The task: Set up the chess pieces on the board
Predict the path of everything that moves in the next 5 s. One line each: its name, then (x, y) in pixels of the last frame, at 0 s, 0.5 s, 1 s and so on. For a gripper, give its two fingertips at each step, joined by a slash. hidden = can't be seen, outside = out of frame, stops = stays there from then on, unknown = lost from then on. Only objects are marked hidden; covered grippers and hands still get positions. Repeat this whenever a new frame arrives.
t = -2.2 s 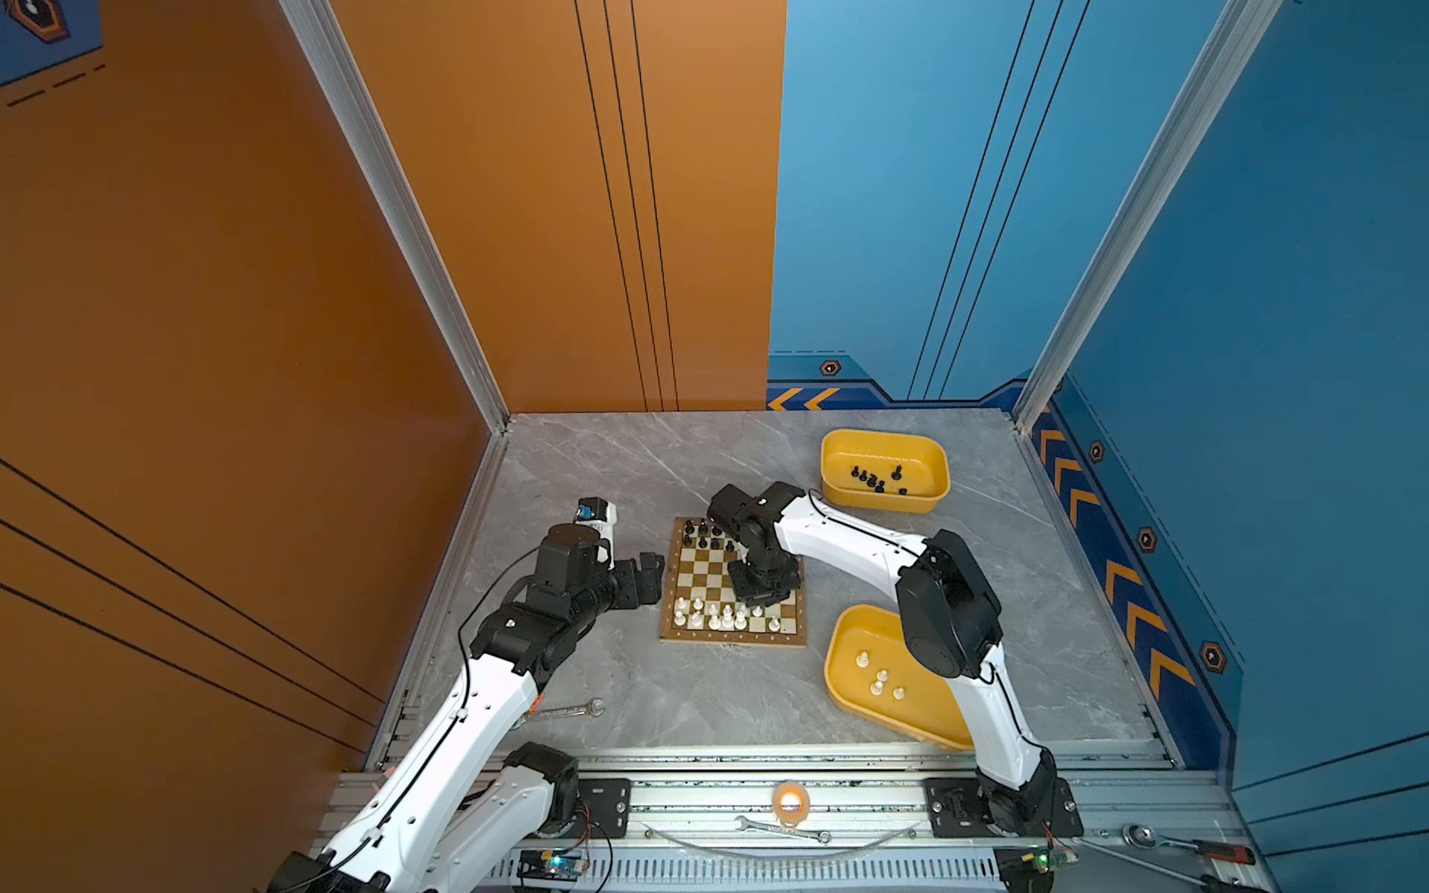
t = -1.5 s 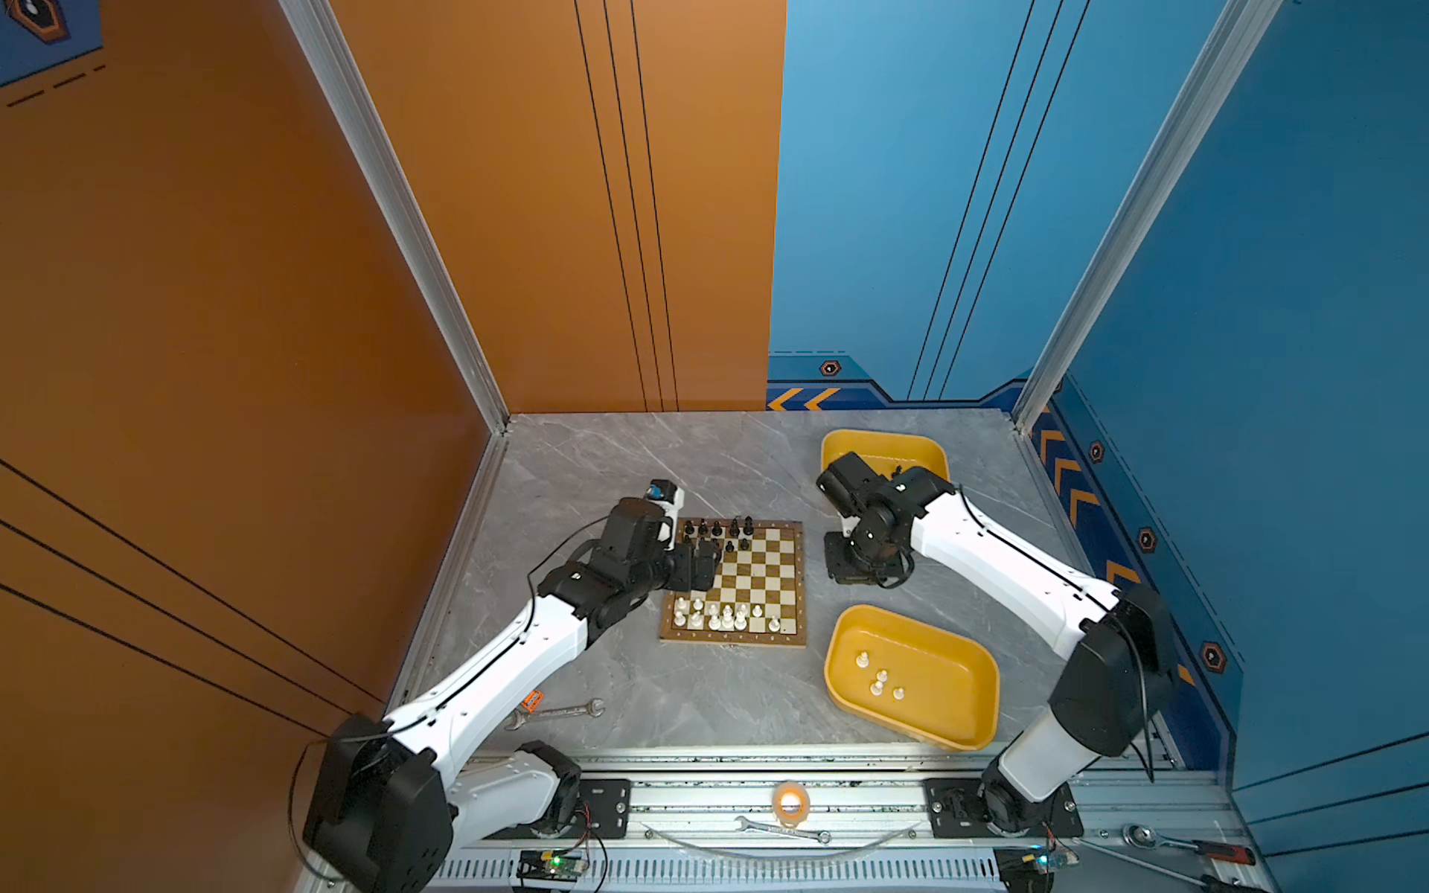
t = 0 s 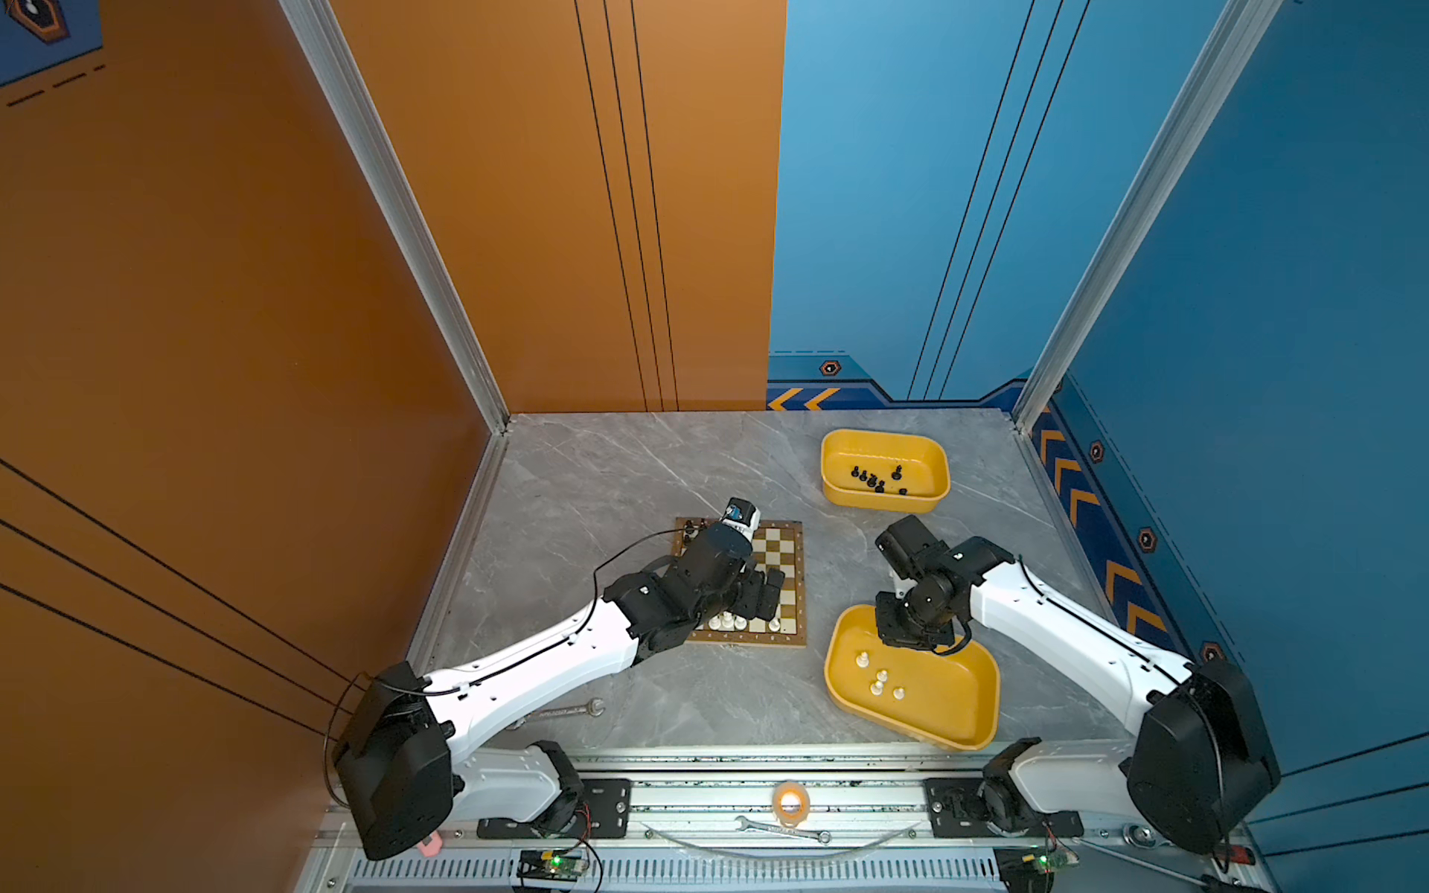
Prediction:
white chess pawn: (862, 659) (862, 659) (862, 659) (862, 659) (862, 659) (862, 659) (862, 659) (861, 645) (842, 618) (816, 597) (791, 607)
left gripper: (784, 576)/(773, 618) (777, 572)/(766, 615) (770, 571)/(758, 614) (761, 574)/(749, 618) (757, 572)/(745, 617) (753, 570)/(742, 615) (750, 569)/(741, 614) (744, 567)/(736, 610) (723, 564)/(717, 607) (699, 563)/(694, 607) (688, 565)/(683, 610)
right gripper: (889, 643)/(904, 643) (884, 640)/(899, 640) (877, 640)/(893, 641) (865, 650)/(881, 651) (857, 654)/(873, 654) (855, 655)/(870, 655) (856, 657)/(867, 657) (856, 644)/(865, 644) (838, 616)/(847, 616) (811, 595)/(820, 594) (787, 604)/(796, 602)

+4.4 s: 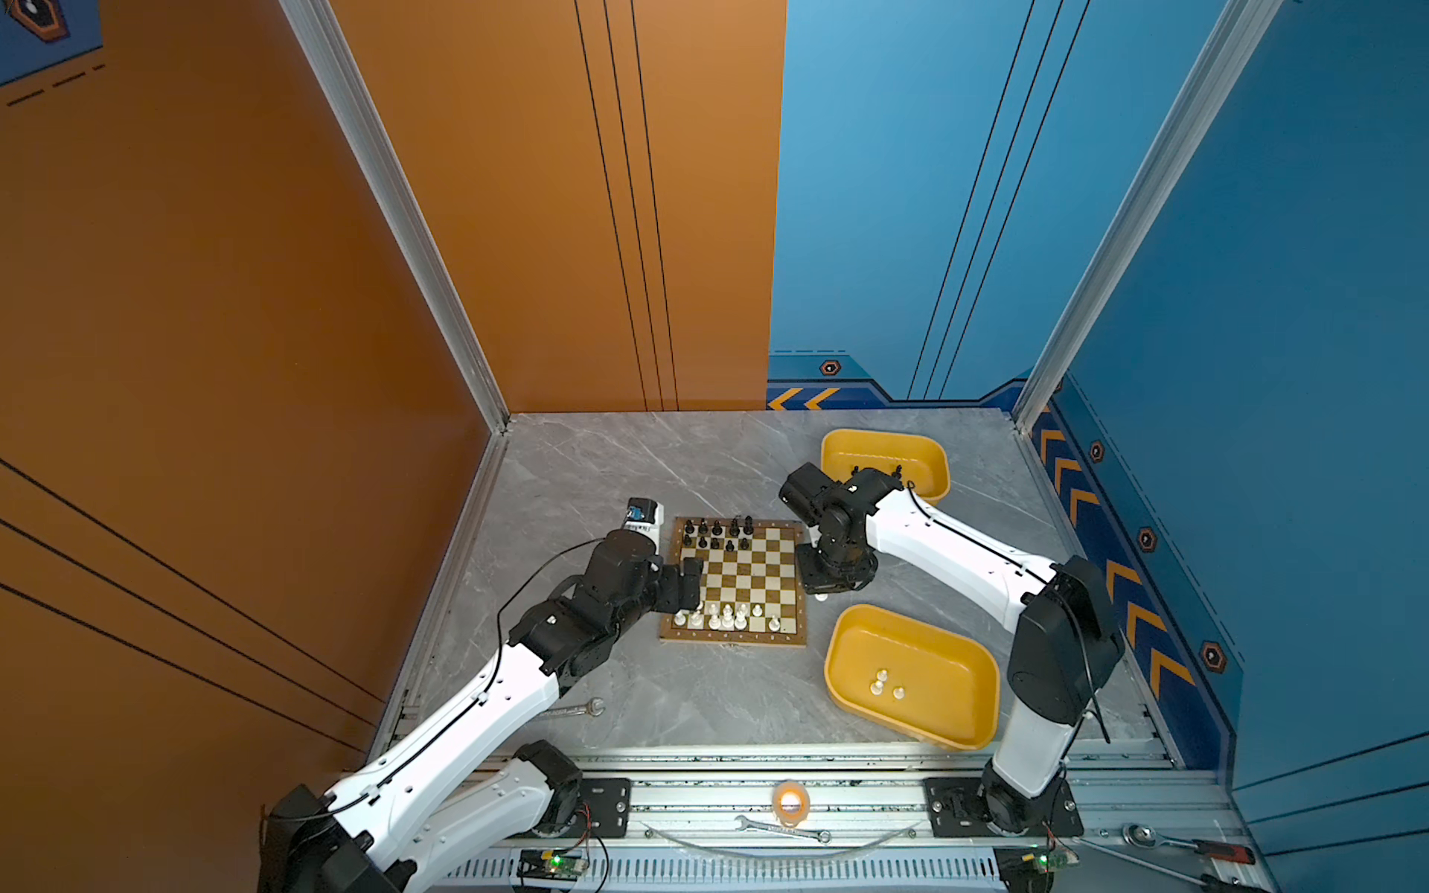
white chess pawn: (819, 594) (798, 607) (773, 607) hidden hidden hidden hidden hidden hidden hidden hidden
left gripper: (701, 563)/(697, 607) (690, 564)/(686, 609) (680, 570)/(676, 615) stops
right gripper: (815, 592)/(824, 592) (793, 605)/(802, 602) (765, 606)/(774, 604) (752, 620)/(760, 618) (748, 625)/(756, 622) (745, 621)/(754, 619) (741, 613)/(750, 611) stops

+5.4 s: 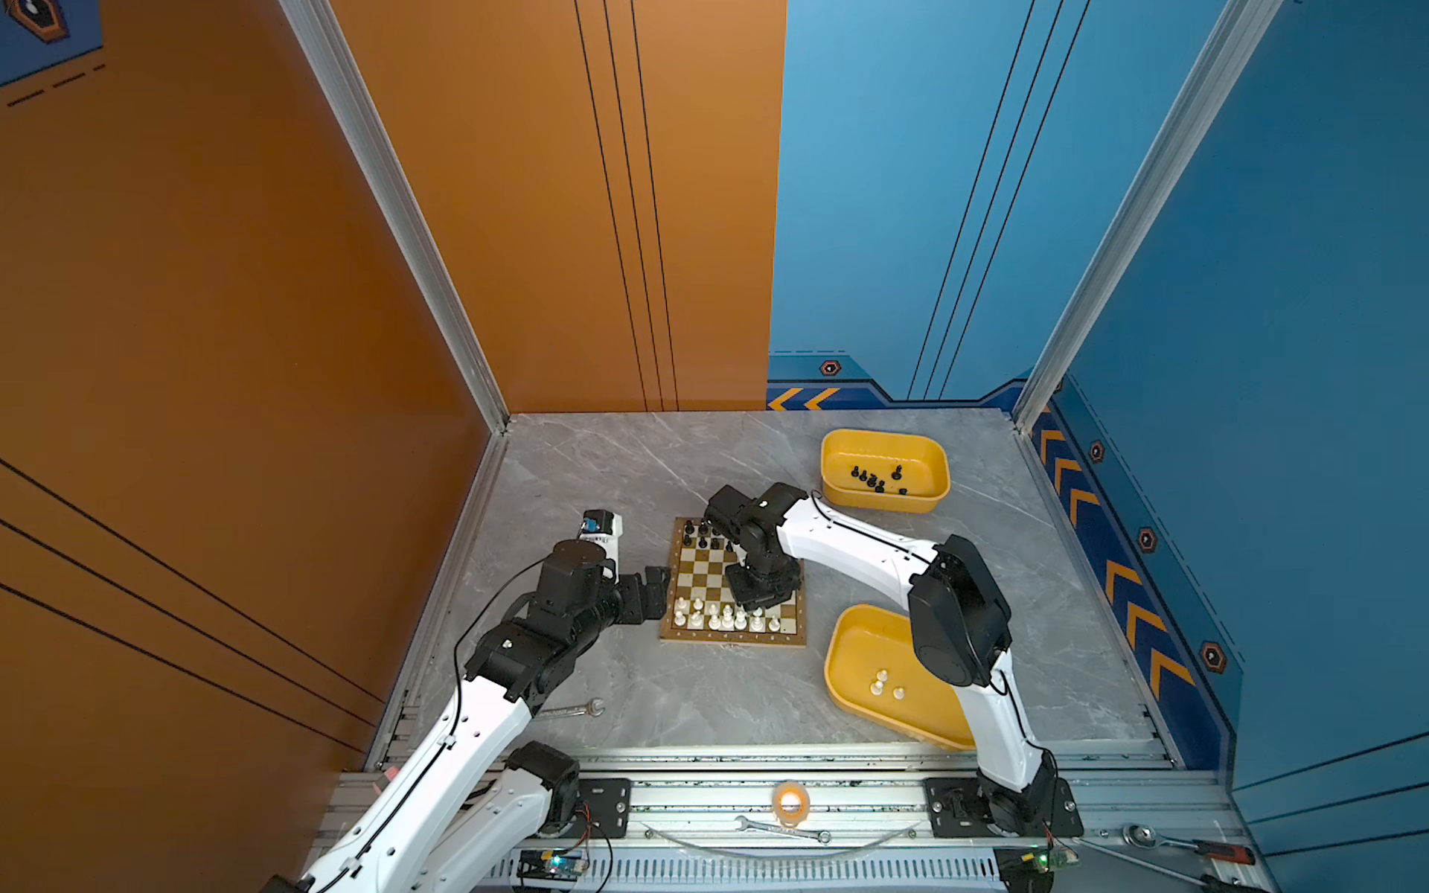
white chess pawn: (882, 676) (882, 676) (882, 676) (882, 676) (882, 676) (882, 676) (870, 657) (851, 628) (832, 599) (793, 599) (774, 608)
left gripper: (670, 569)/(665, 616) (681, 556)/(676, 601) (766, 560)/(753, 605) (788, 551)/(775, 593) (789, 549)/(776, 592) (790, 548)/(777, 590) (775, 546)/(764, 589) (753, 546)/(743, 589) (731, 545)/(723, 589) (703, 548)/(696, 593) (685, 543)/(683, 588)
right gripper: (741, 607)/(755, 605) (788, 574)/(802, 572) (884, 668)/(898, 668) (879, 664)/(892, 664) (879, 667)/(890, 667) (878, 671)/(887, 671) (865, 653)/(874, 653) (846, 625)/(855, 624) (828, 597)/(837, 595) (788, 596)/(797, 594) (770, 604)/(779, 602)

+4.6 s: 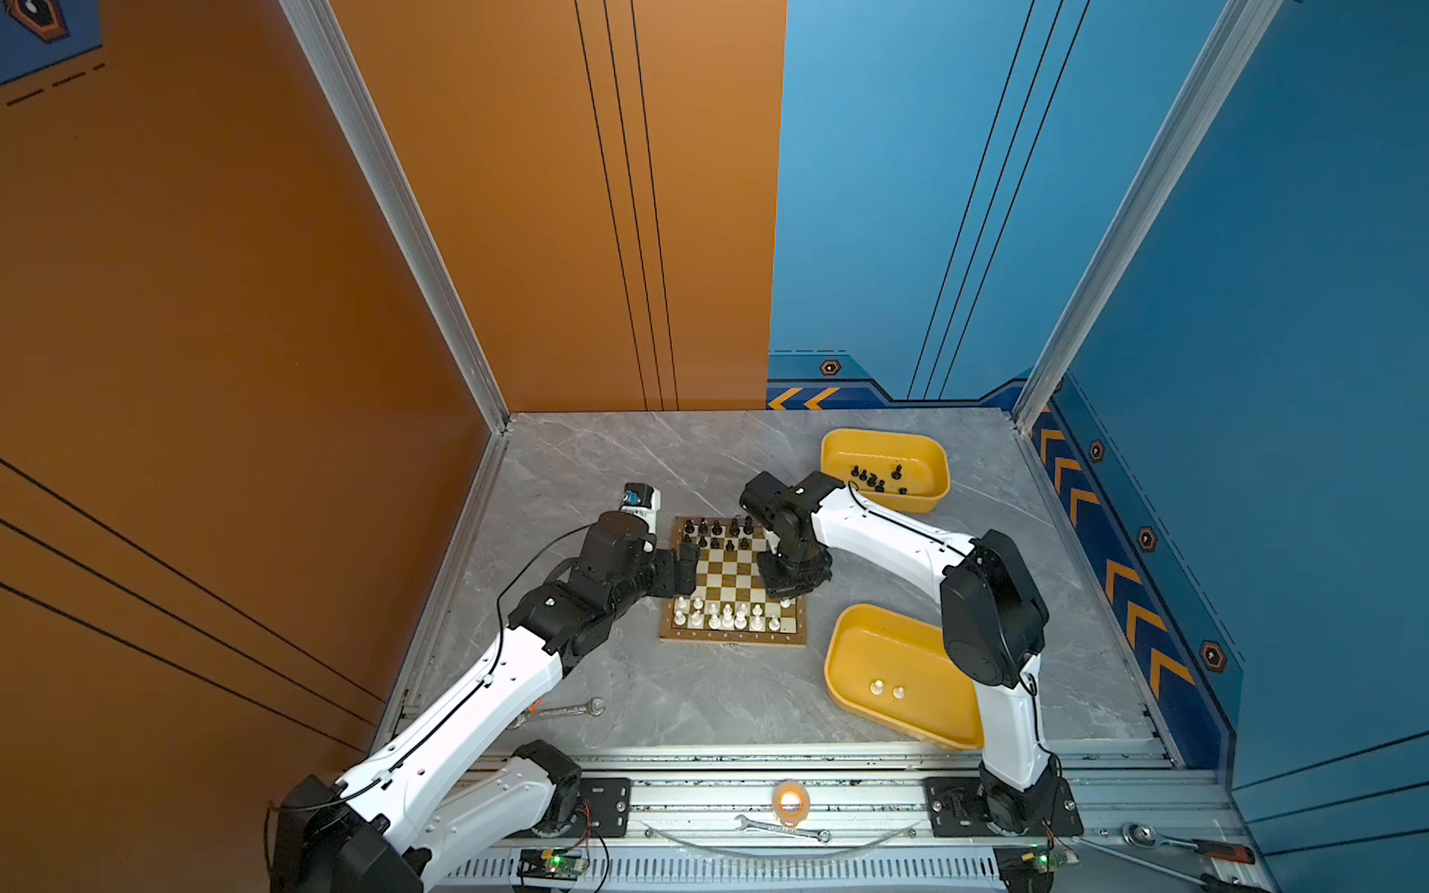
left gripper: (699, 549)/(692, 594) (683, 542)/(681, 587) (679, 540)/(676, 585) (681, 540)/(678, 585) (694, 538)/(688, 583) (795, 569)/(777, 612) (806, 587)/(786, 632) (797, 583)/(784, 630) (797, 587)/(784, 632) (793, 578)/(781, 624) (758, 559)/(750, 602)
right gripper: (782, 598)/(790, 596) (768, 605)/(777, 603) (768, 605)/(777, 603) (770, 596)/(783, 594) (790, 574)/(804, 572) (888, 683)/(902, 685) (895, 697)/(909, 699) (895, 692)/(909, 694) (893, 692)/(907, 694) (894, 679)/(902, 681) (879, 620)/(888, 619)

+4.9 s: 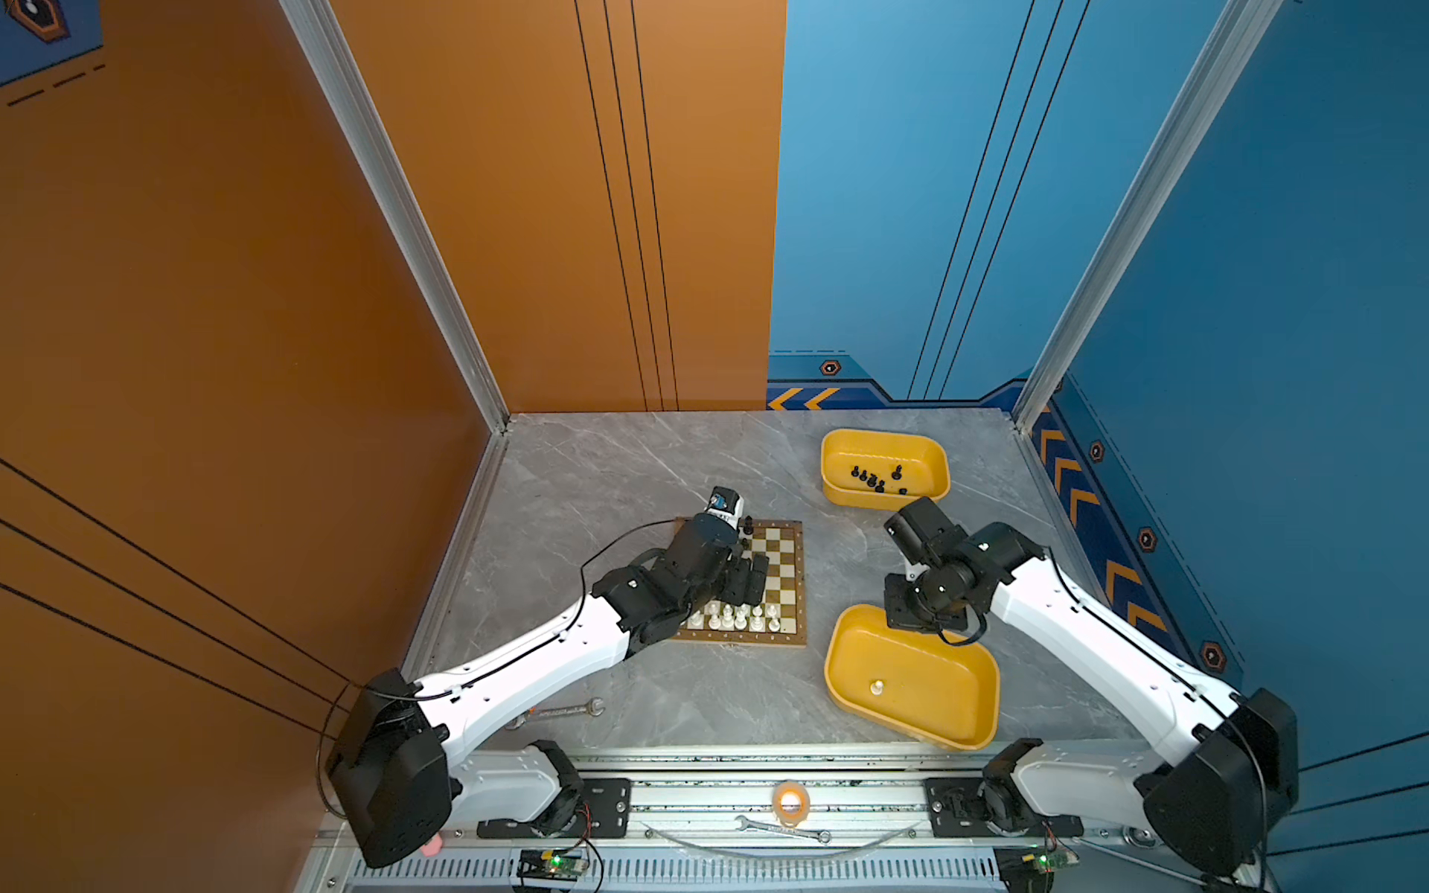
white chess pawn: hidden (819, 592) (803, 601) (788, 609) stops
left gripper: (768, 560)/(759, 603) (717, 556)/(712, 601) (705, 550)/(701, 595) (694, 545)/(690, 589) (694, 545)/(690, 589) (693, 545)/(688, 589) (700, 545)/(696, 588) (746, 572)/(733, 616) (773, 586)/(758, 632) stops
right gripper: (895, 627)/(904, 627) (815, 589)/(824, 587) (799, 597)/(808, 595) (784, 605)/(793, 603) (783, 605)/(793, 602) (781, 602)/(794, 599) (802, 583)/(815, 581) (845, 638)/(858, 638) (868, 682)/(882, 684) stops

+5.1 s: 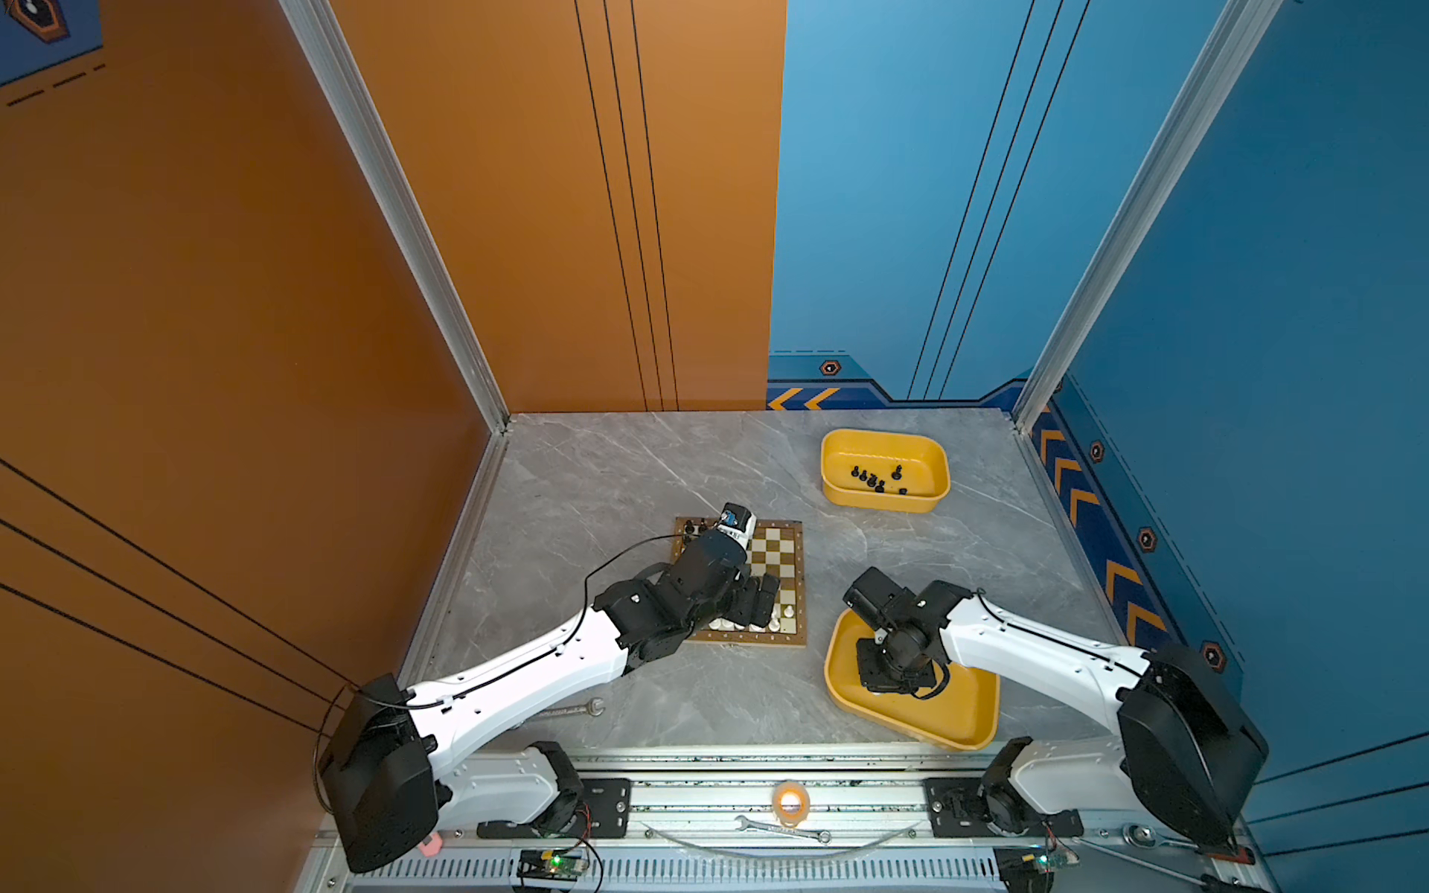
left gripper: (779, 578)/(768, 625) (766, 573)/(754, 620) (738, 566)/(728, 613) (712, 562)/(705, 608) (699, 558)/(693, 603) (697, 558)/(692, 603) (696, 558)/(691, 603) (693, 558)/(689, 603) (702, 541)/(696, 586) (726, 503)/(718, 546) (759, 458)/(748, 496)
right gripper: (871, 688)/(882, 688) (861, 658)/(870, 658) (836, 624)/(845, 623) (803, 624)/(812, 622) (785, 624)/(794, 622) (784, 622)/(793, 620) (784, 621)/(793, 618) (782, 622)/(794, 620) (795, 575)/(808, 574) (823, 502)/(836, 502) (853, 476)/(866, 476)

